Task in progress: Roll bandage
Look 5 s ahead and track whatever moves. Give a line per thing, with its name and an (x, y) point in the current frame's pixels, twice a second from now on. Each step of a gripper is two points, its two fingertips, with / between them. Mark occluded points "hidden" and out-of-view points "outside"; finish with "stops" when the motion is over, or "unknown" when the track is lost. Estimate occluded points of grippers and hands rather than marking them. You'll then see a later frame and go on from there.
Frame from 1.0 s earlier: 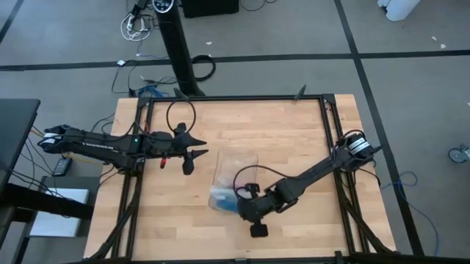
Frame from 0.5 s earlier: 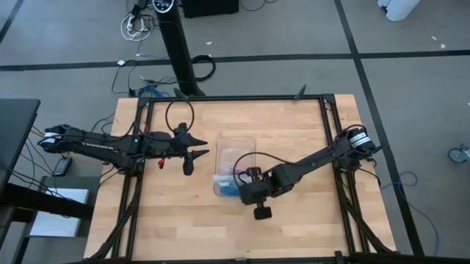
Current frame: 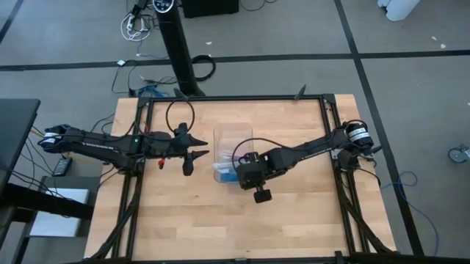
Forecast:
clear plastic container with supplies: (234, 154) (237, 144) stops
robot's left gripper: (208, 144)/(209, 151) (208, 144)/(209, 151) (209, 144)/(210, 152) (208, 160)/(208, 161) (195, 155)/(195, 155) (183, 152)/(183, 153) (185, 156)/(185, 156) (184, 157)/(184, 157) (185, 152)/(185, 152) (185, 148)/(185, 148) (183, 145)/(183, 146)
robot's right gripper: (250, 182)/(250, 182) (252, 171)/(251, 170) (254, 175)/(253, 168) (260, 161)/(260, 161) (271, 151)/(271, 151) (282, 149)/(282, 149) (288, 147)/(288, 147) (294, 143)/(294, 143) (293, 139)/(293, 139) stops

